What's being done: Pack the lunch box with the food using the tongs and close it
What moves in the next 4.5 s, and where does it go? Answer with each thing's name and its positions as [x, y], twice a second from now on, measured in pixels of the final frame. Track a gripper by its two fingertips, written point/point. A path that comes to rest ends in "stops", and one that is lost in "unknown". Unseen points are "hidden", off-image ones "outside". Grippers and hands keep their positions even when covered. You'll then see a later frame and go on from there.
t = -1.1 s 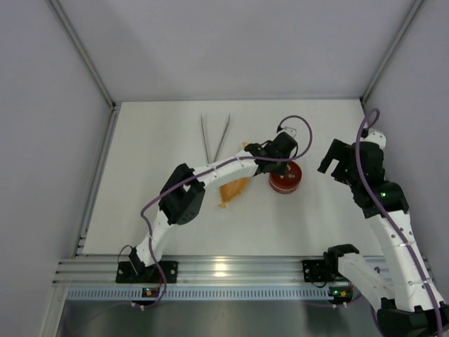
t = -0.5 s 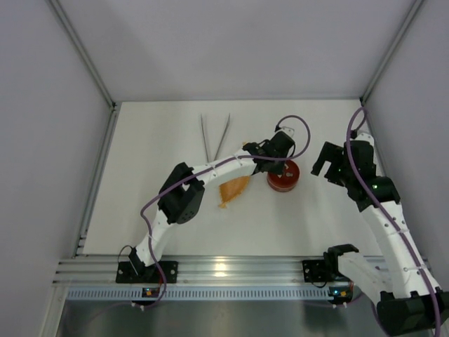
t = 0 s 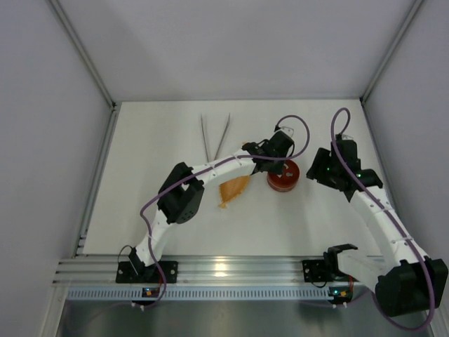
robot's left gripper: [275, 169]/[278, 170] [275, 169]/[279, 170] [275, 169]/[279, 171] [274, 169]/[278, 170] [271, 168]/[277, 170] [270, 167]/[277, 170] [269, 168]/[278, 171] [266, 166]/[275, 170] [241, 138]/[255, 141] [173, 141]/[200, 141]
robot's right gripper: [308, 173]/[322, 178] [304, 174]/[307, 175] [297, 175]/[300, 176] [296, 172]/[299, 173] [295, 169]/[297, 170] [295, 168]/[297, 169] [294, 170]/[299, 172] [293, 162]/[299, 165] [294, 147]/[309, 153] [307, 140]/[331, 146]

